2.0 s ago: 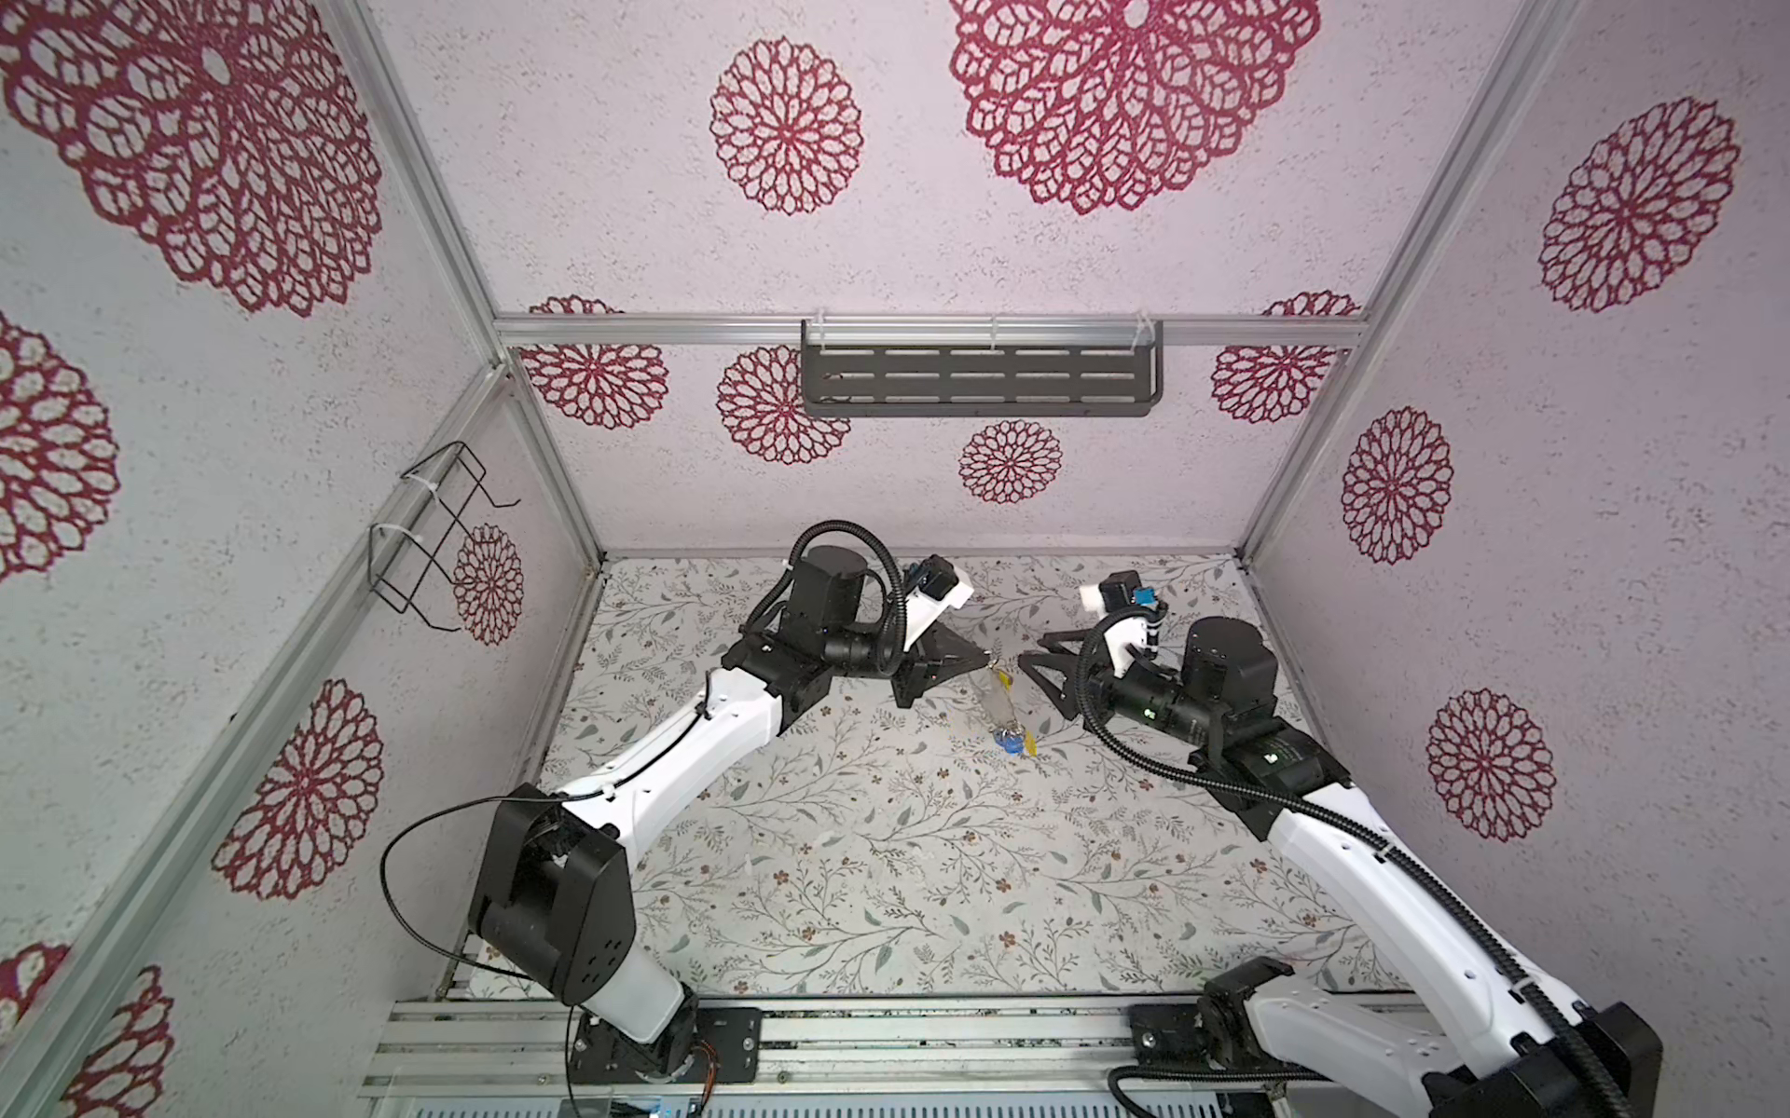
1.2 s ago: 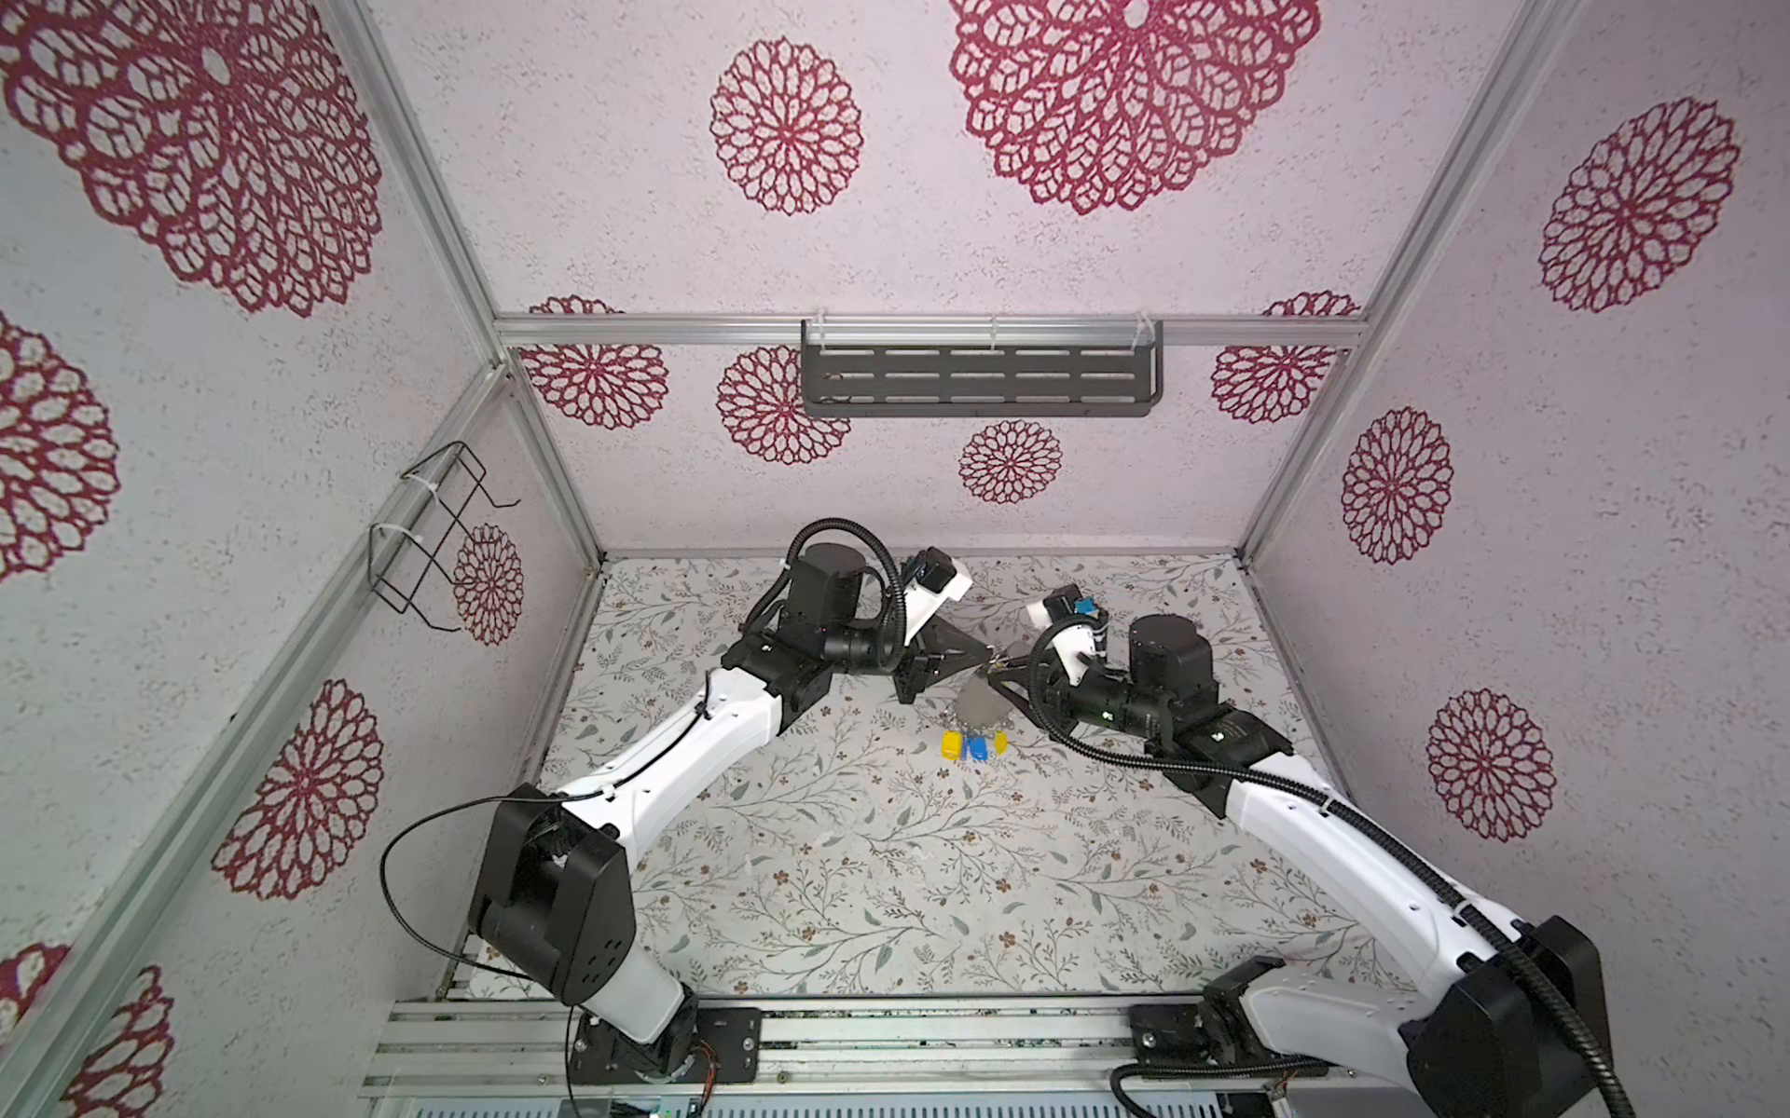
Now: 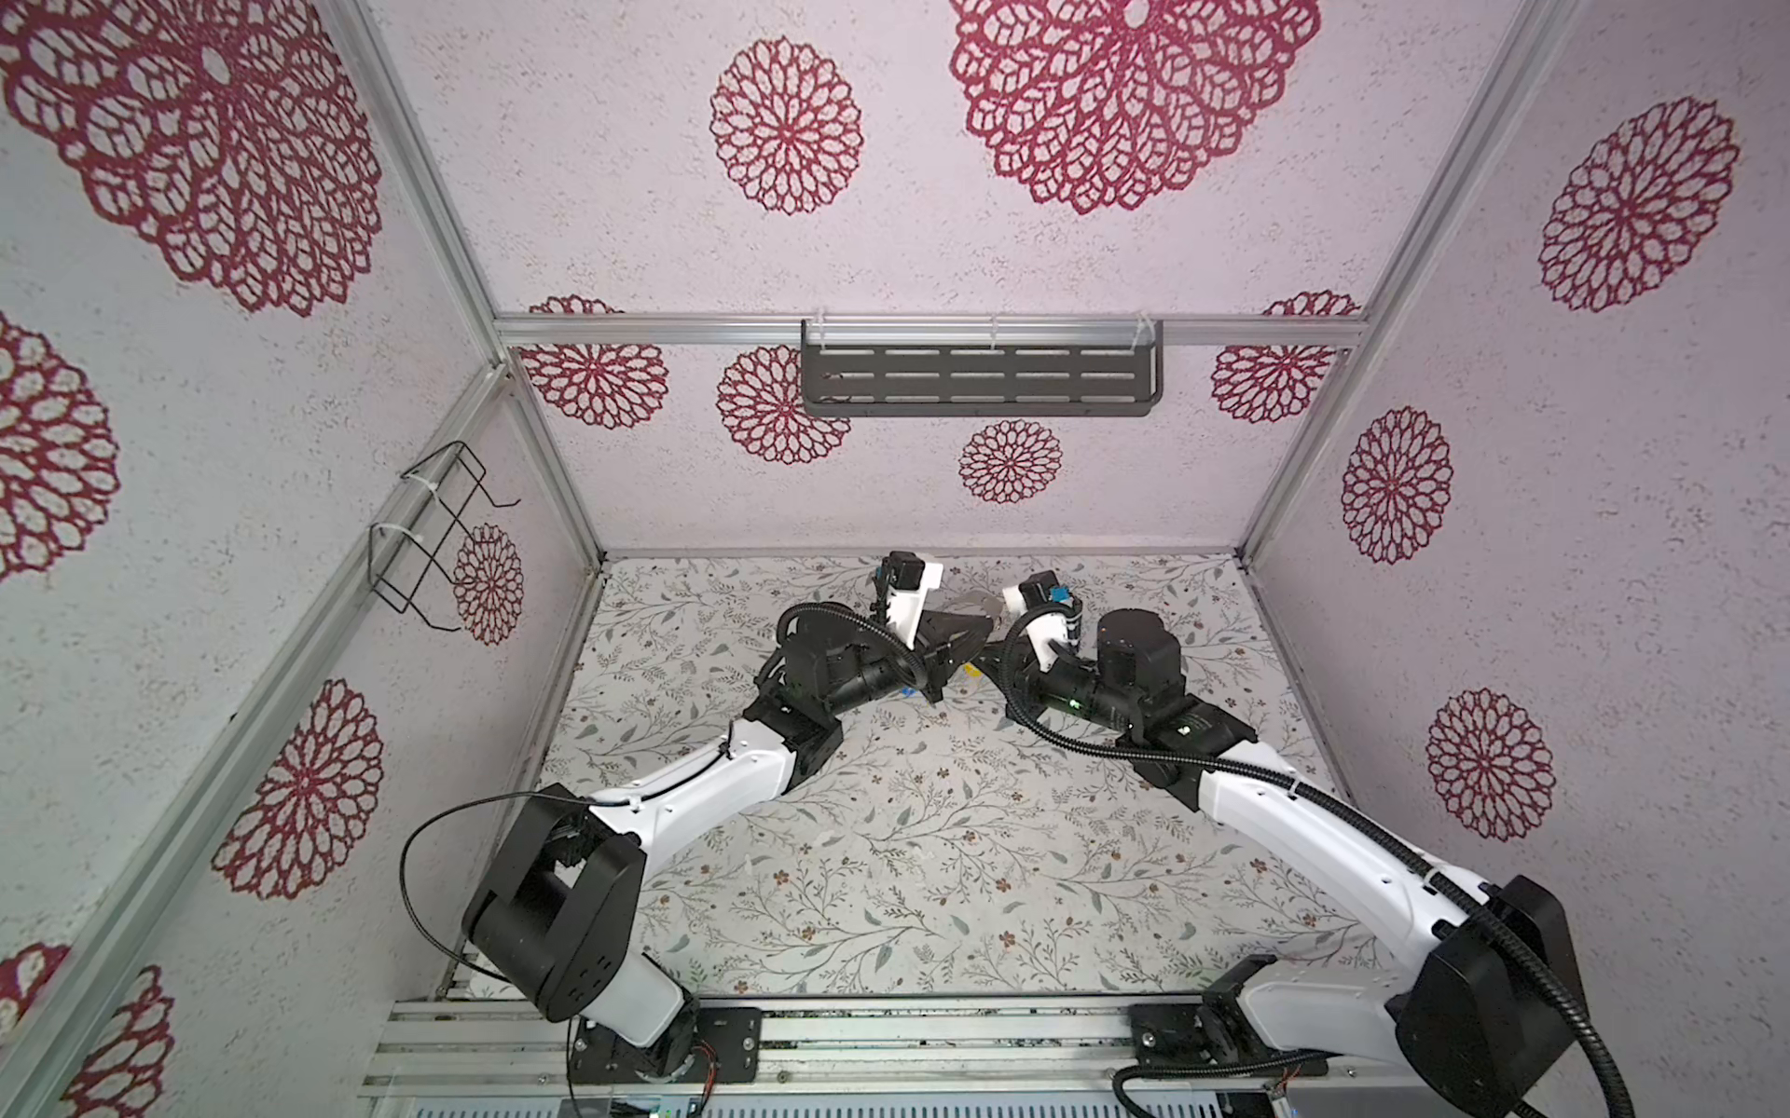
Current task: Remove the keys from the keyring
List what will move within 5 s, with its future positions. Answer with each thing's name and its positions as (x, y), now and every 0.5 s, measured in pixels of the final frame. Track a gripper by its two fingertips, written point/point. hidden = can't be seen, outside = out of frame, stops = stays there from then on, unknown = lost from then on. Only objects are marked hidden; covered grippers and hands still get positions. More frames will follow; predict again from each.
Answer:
metal keyring with blue and yellow tagged keys: (959, 632) (966, 649) (973, 666) (981, 678) (988, 674) (993, 671) (982, 671) (987, 691) (992, 728) (972, 736) (970, 738)
robot's left gripper: (993, 626)/(993, 626) (987, 622)/(988, 623) (993, 621)/(993, 621) (995, 621)/(995, 621) (997, 619)/(997, 620) (998, 611)/(998, 611) (998, 611)/(998, 612) (961, 629)/(975, 653) (967, 668)/(975, 694) (976, 683)/(981, 706) (979, 692)/(980, 698)
robot's right gripper: (969, 652)/(970, 652) (1007, 664)/(1025, 650) (1015, 630)/(1018, 624) (1018, 626)/(1021, 621) (1027, 606)/(1030, 599) (1012, 618)/(1014, 612) (1002, 616)/(1003, 614) (1003, 636)/(1003, 636) (988, 685)/(988, 685) stops

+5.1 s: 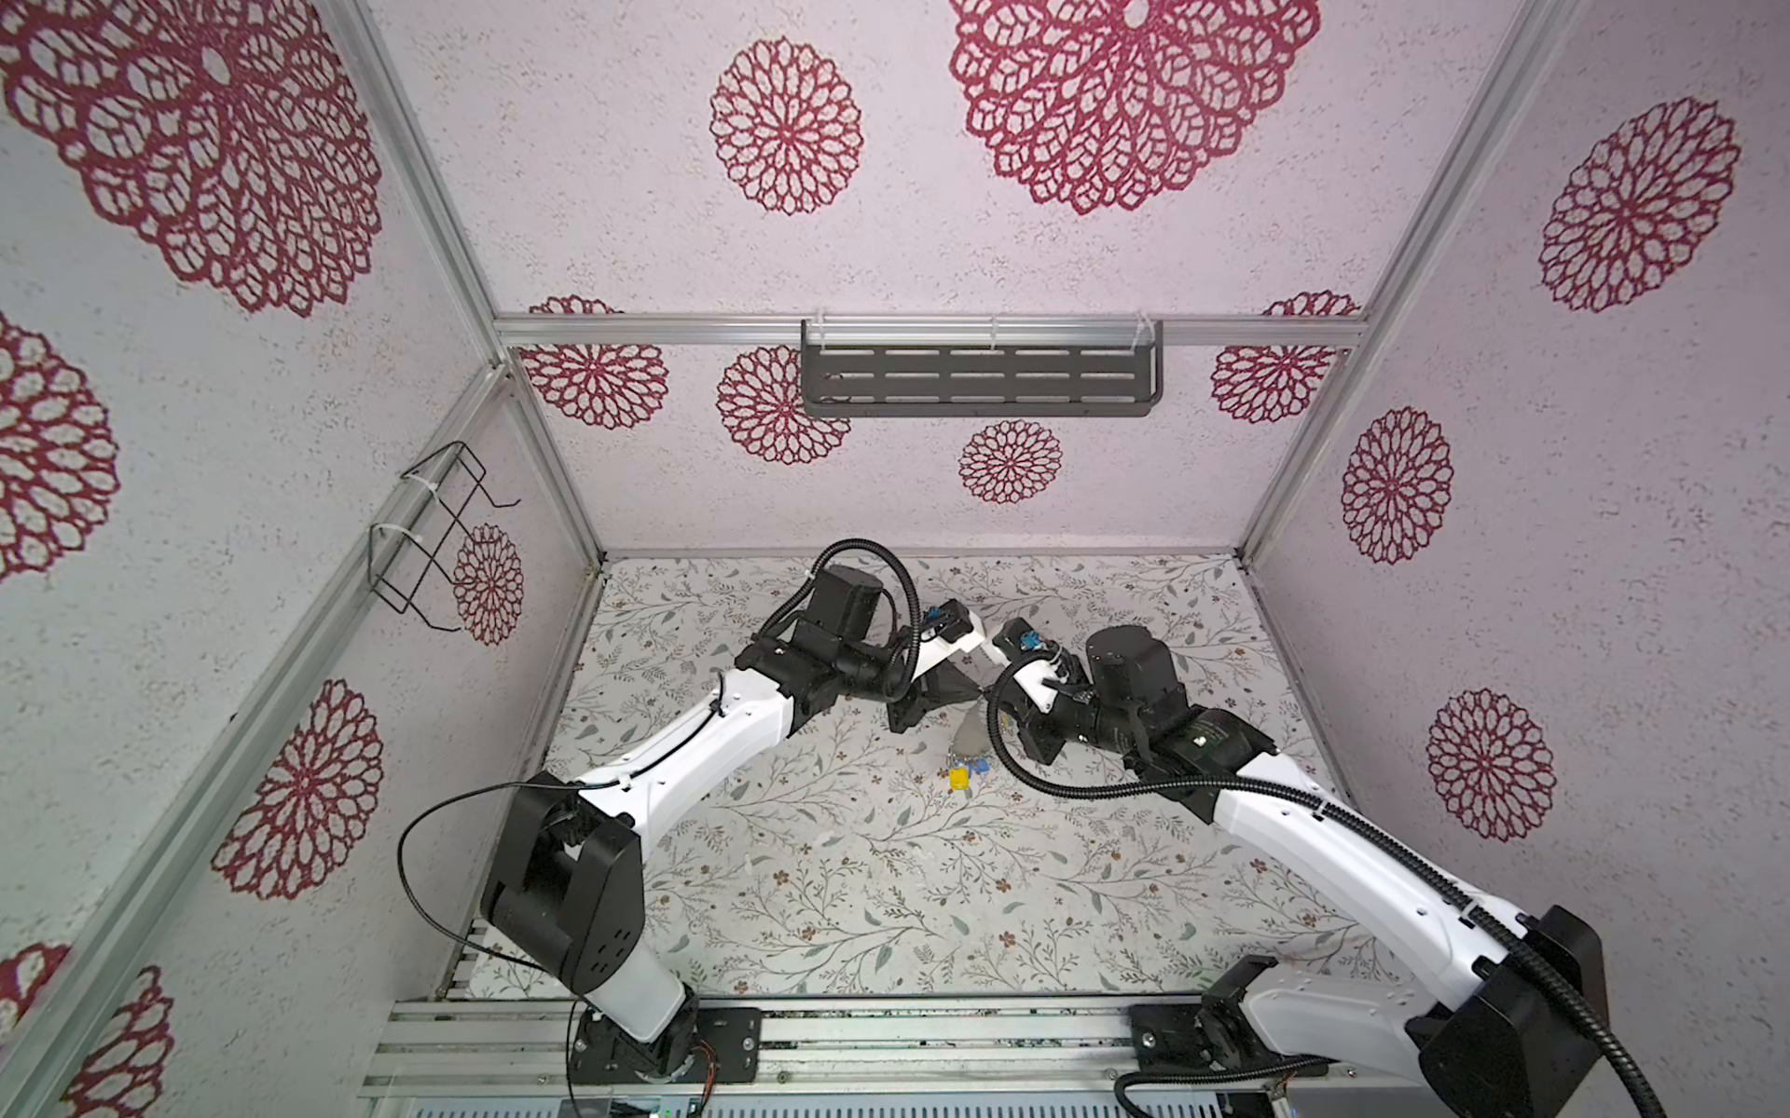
metal keyring with blue and yellow tagged keys: (971, 738) (976, 741) (976, 739) (974, 736) (964, 722) (948, 690) (968, 689) (1006, 705) stops
robot's left gripper: (980, 695)/(980, 696) (981, 692)/(981, 692) (982, 696)/(982, 696) (979, 692)/(979, 692) (976, 668)/(977, 669) (976, 653)/(976, 653) (977, 640)/(978, 640) (994, 647)/(994, 647) stops
robot's right gripper: (986, 691)/(986, 691) (1001, 677)/(1019, 660) (993, 695)/(1012, 677) (987, 696)/(993, 691) (990, 686)/(990, 686) (973, 670)/(973, 670) (978, 665)/(990, 657) (1023, 642)/(1029, 637) (1006, 650)/(1008, 646) (1028, 637)/(1032, 632) (1011, 648)/(1011, 647)

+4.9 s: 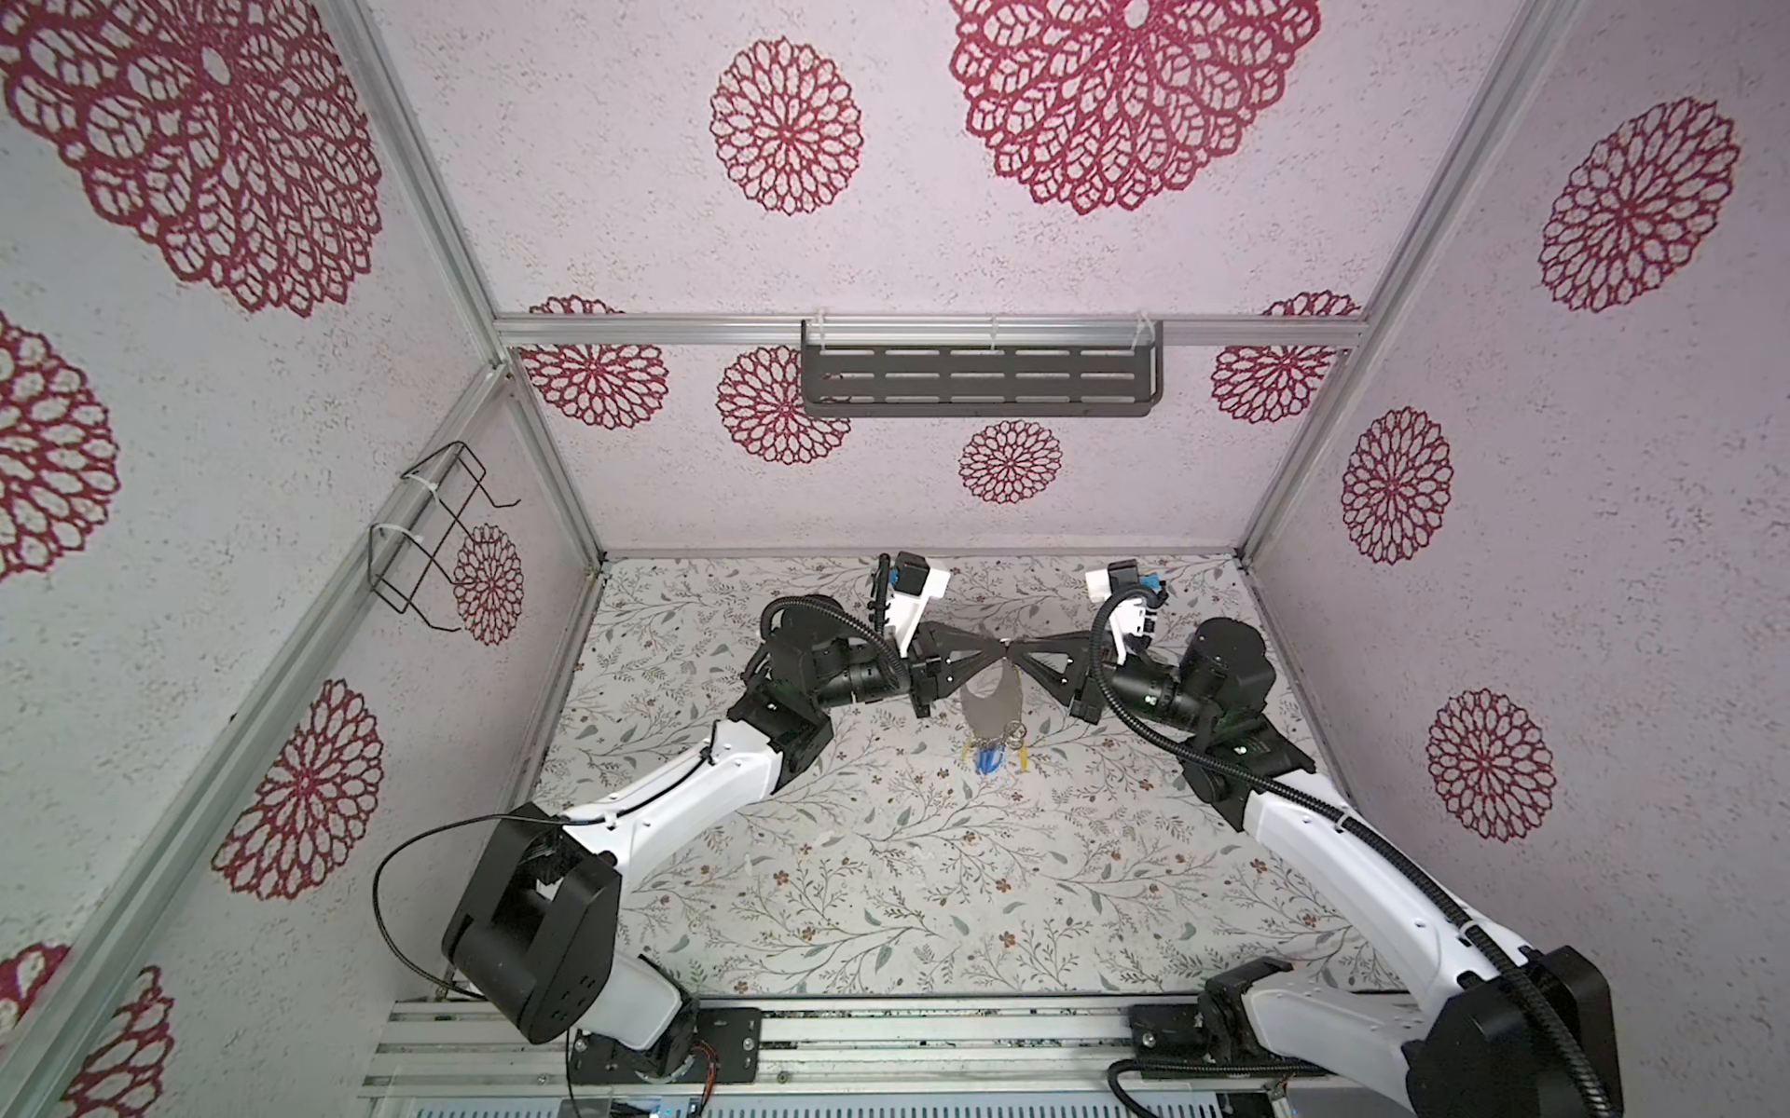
metal keyring with blue and yellow tagged keys: (993, 707) (1010, 707) (1004, 718) (998, 729) (991, 740) (983, 736) (986, 683) (980, 629) stops
robot's left gripper: (1002, 649)/(1002, 649) (989, 638)/(1003, 658) (976, 677)/(980, 691) (980, 683)/(985, 702) (986, 688)/(988, 695) (989, 683)/(989, 683) (982, 627)/(982, 627) (985, 577)/(985, 578) stops
robot's right gripper: (1010, 649)/(1012, 647) (1008, 650)/(1008, 650) (994, 690)/(994, 690) (996, 686)/(996, 686) (992, 688)/(992, 687) (987, 692)/(1012, 665) (1028, 623)/(1053, 612) (1000, 627)/(1022, 618) (1002, 602)/(1030, 584) (993, 585)/(1015, 569) (994, 592)/(1014, 577)

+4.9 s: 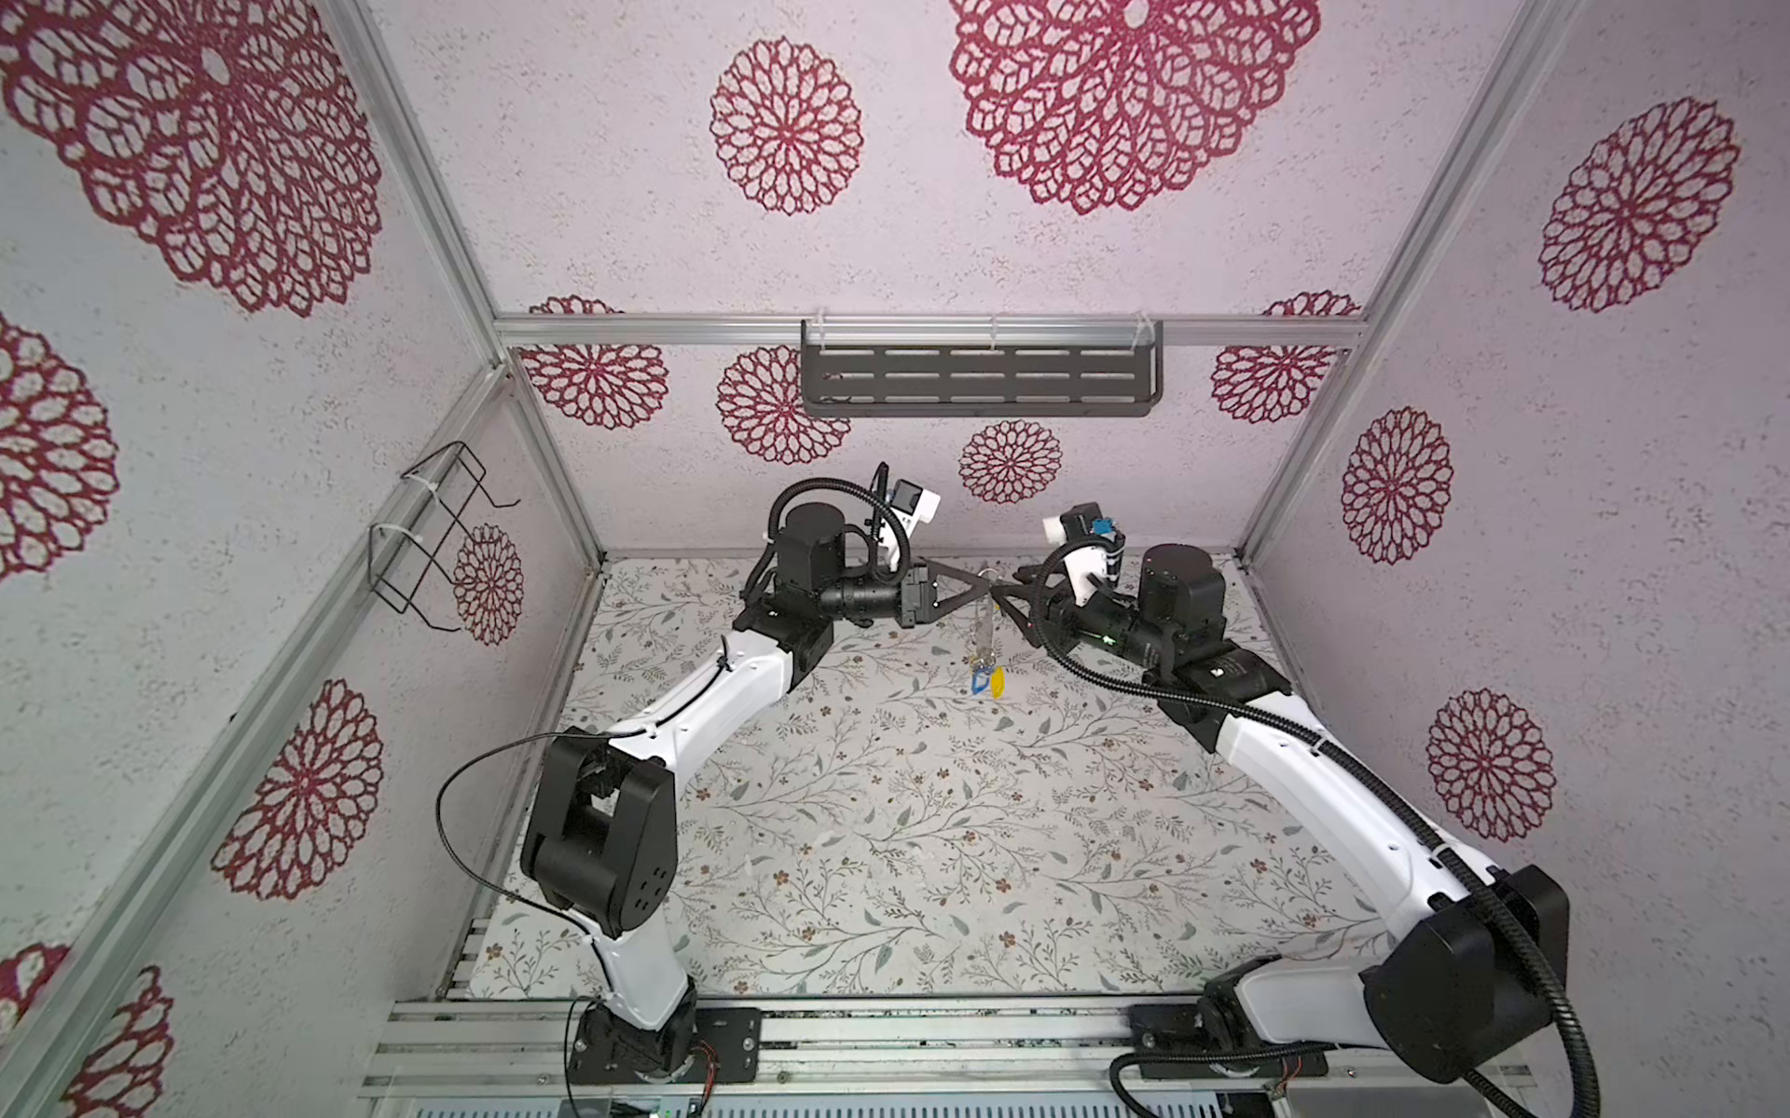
metal keyring with blue and yellow tagged keys: (984, 637) (984, 643) (984, 638) (984, 633) (982, 627) (990, 640) (1001, 658) (1001, 670) (1001, 669) (1000, 662) (981, 652)
robot's right gripper: (994, 591)/(1018, 573) (989, 614)/(1009, 598) (993, 596)/(1012, 581) (995, 596)/(996, 595) (999, 603)/(1000, 602) (1002, 599)/(1003, 598) (1030, 613)/(1031, 613) (1027, 621)/(1029, 620) (1027, 614)/(1028, 613) (1024, 614)/(1025, 614) (1003, 625)/(1004, 625)

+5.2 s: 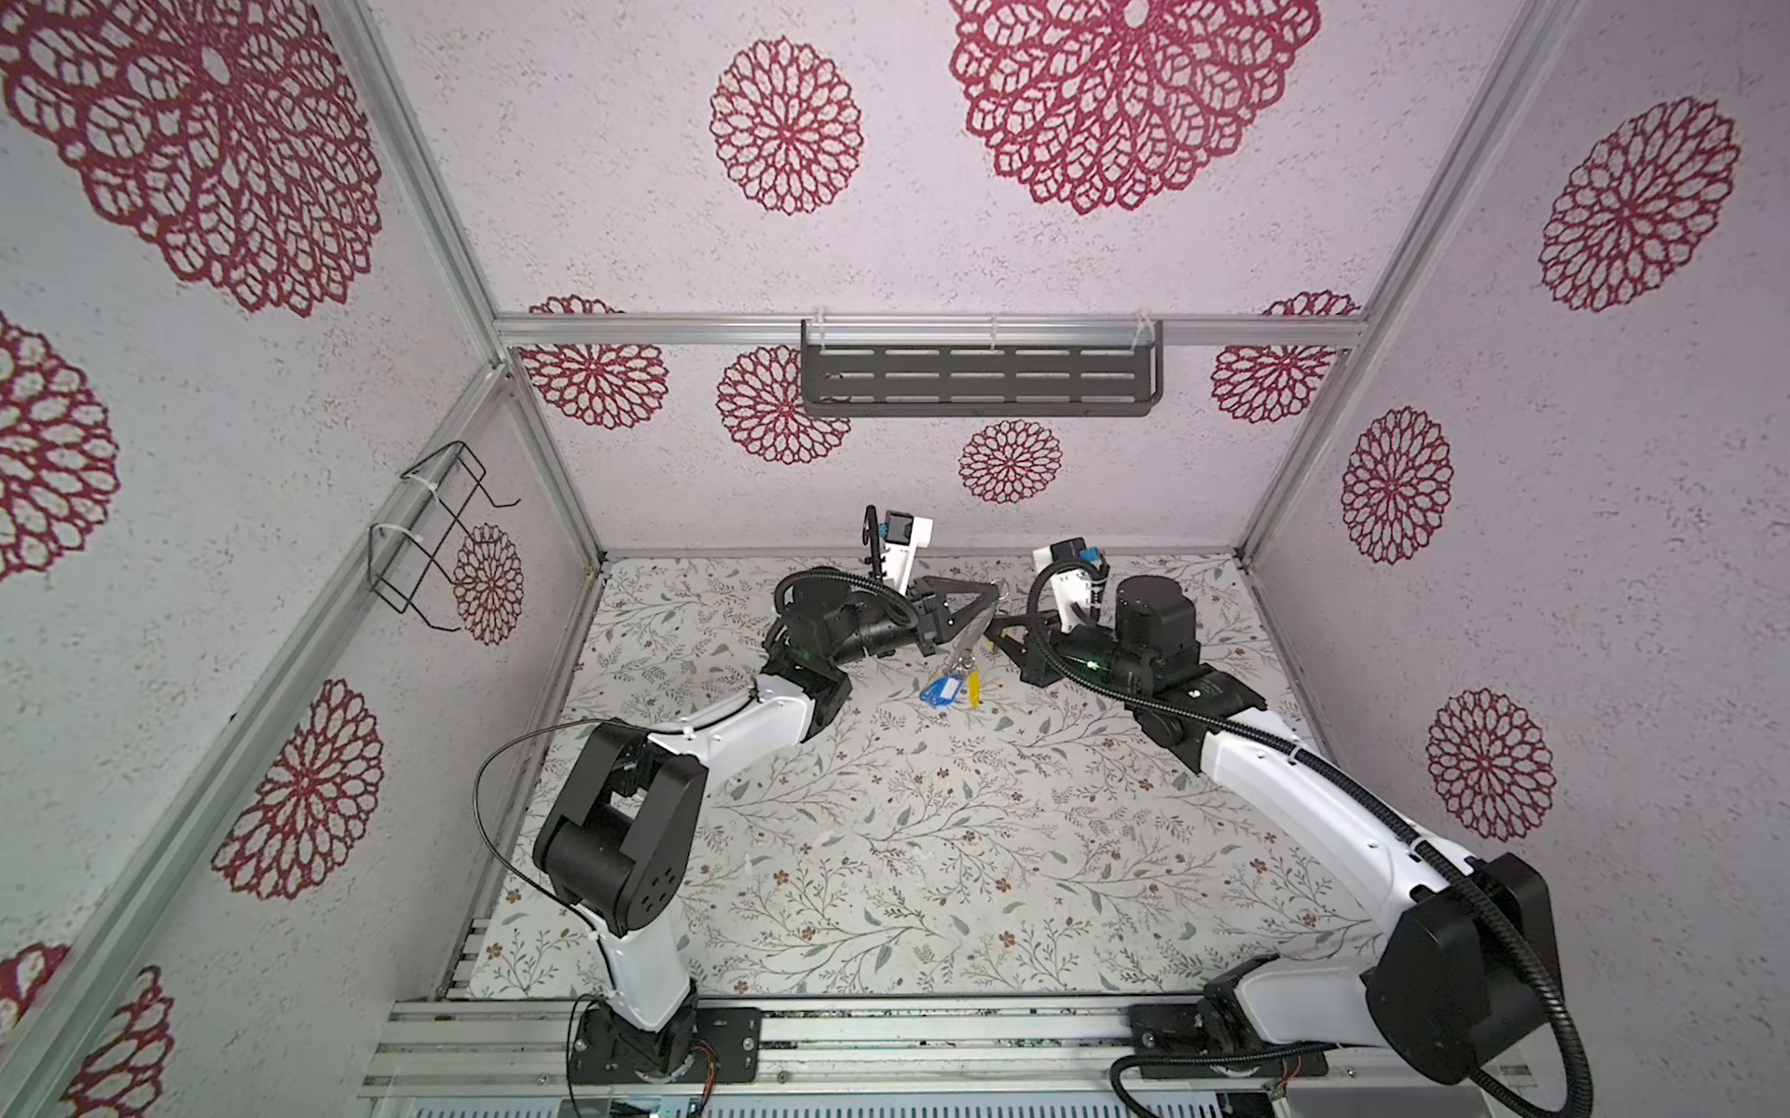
metal keyring with blue and yellow tagged keys: (965, 648) (977, 634) (994, 638) (1006, 643) (1001, 643) (998, 646) (1002, 673) stops
robot's left gripper: (997, 591)/(997, 591) (996, 584)/(996, 584) (1003, 586)/(1003, 586) (1005, 588)/(1005, 588) (1003, 583)/(1003, 583) (992, 584)/(997, 592) (933, 571)/(938, 582) (976, 628)/(987, 650) (989, 620)/(997, 642) (1005, 643)/(1005, 644) (1004, 643)/(1004, 643)
robot's right gripper: (987, 626)/(988, 626) (977, 636)/(991, 631) (1059, 585)/(1072, 582) (1024, 576)/(1027, 574) (1015, 588)/(1015, 588) (1015, 581)/(1015, 581) (1012, 634)/(1012, 633) (1018, 633)/(1018, 633) (1014, 637)/(1014, 636) (1016, 637)/(1016, 636) (1058, 614)/(1082, 598)

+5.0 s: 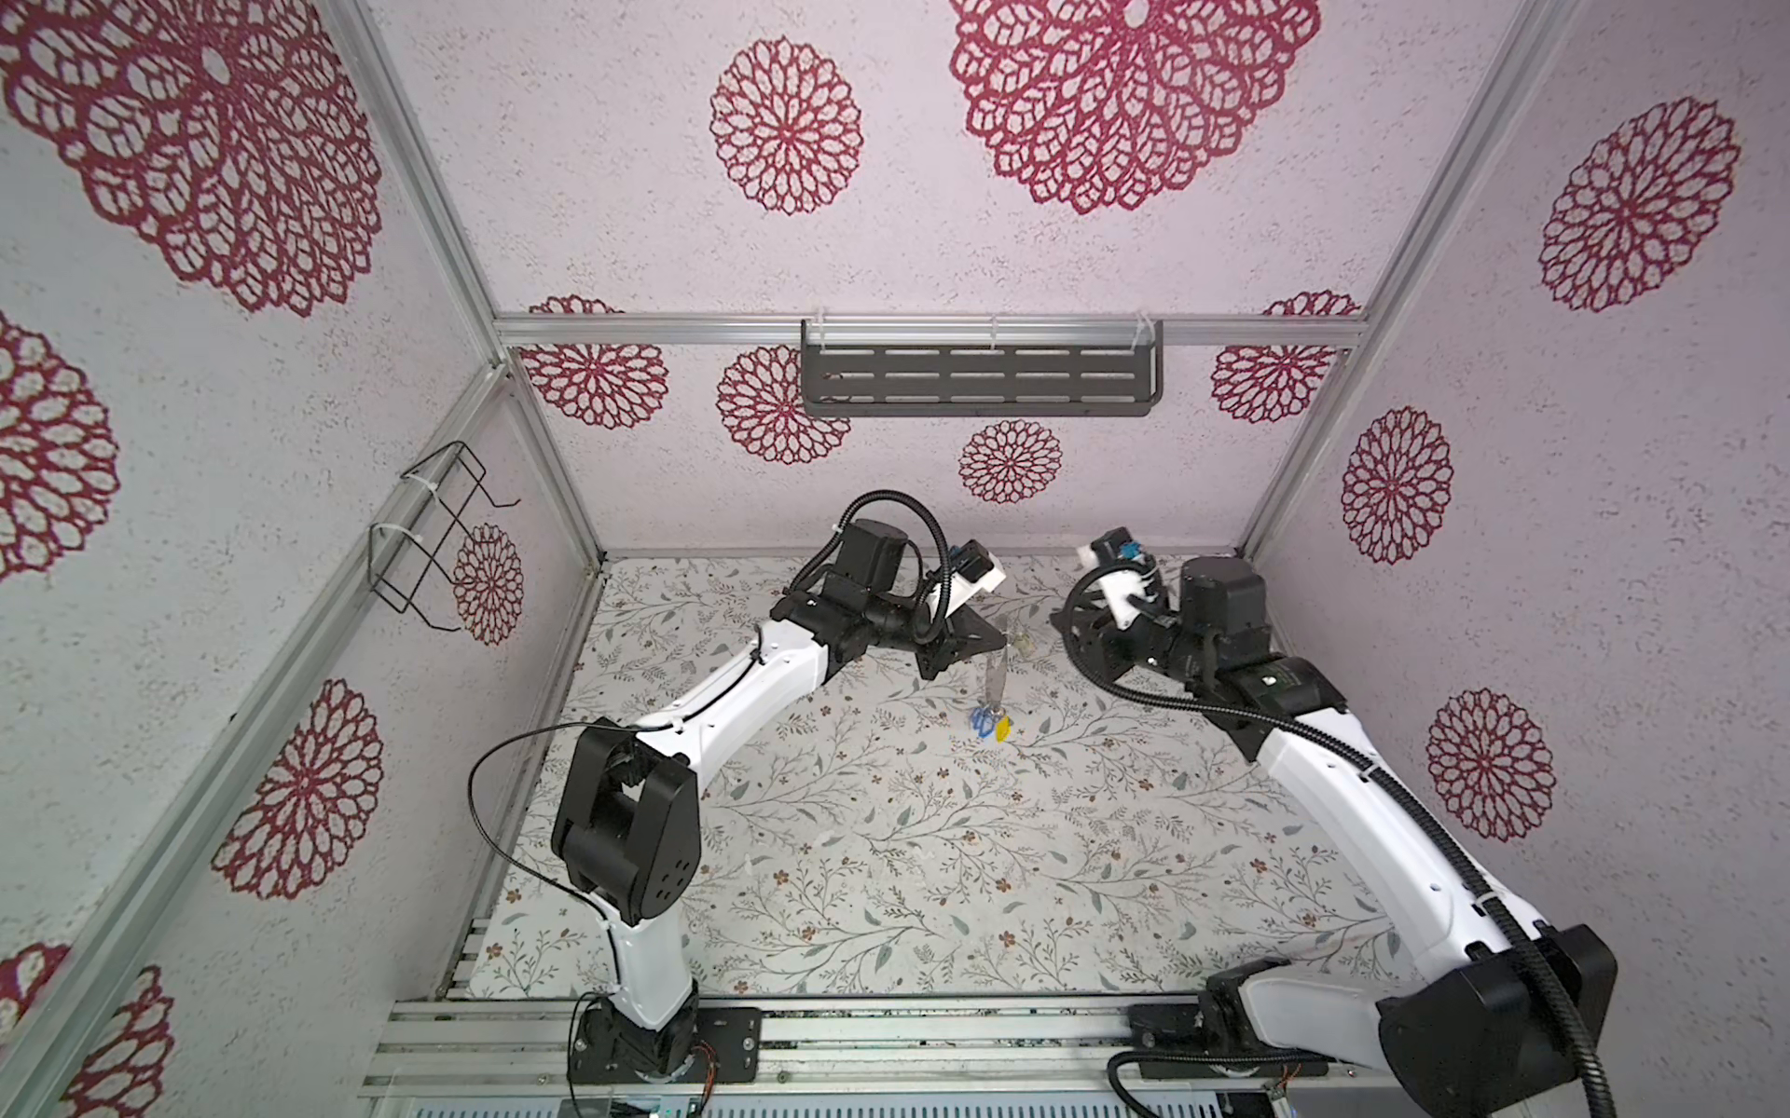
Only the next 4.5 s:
metal keyring with blue and yellow tagged keys: (996, 685) (1004, 674) (1001, 699) (993, 668) (973, 646) (971, 637) (992, 648) (1015, 659) stops
robot's left gripper: (1004, 643)/(1004, 643) (1003, 641)/(1003, 642) (1006, 636)/(1006, 637) (1004, 615)/(1005, 616) (1010, 609)/(1010, 609) (997, 608)/(998, 608) (1002, 600)/(1002, 600) (998, 573)/(998, 574) (1014, 598)/(1014, 599) (1018, 598)/(1018, 598)
robot's right gripper: (1049, 619)/(1073, 602) (1029, 643)/(1052, 625) (1013, 644)/(1031, 630) (1018, 635)/(1019, 634) (1000, 637)/(1001, 636) (1000, 635)/(1001, 635) (1013, 624)/(1014, 624) (1053, 645)/(1068, 637) (1044, 620)/(1053, 608) (1035, 614)/(1042, 601)

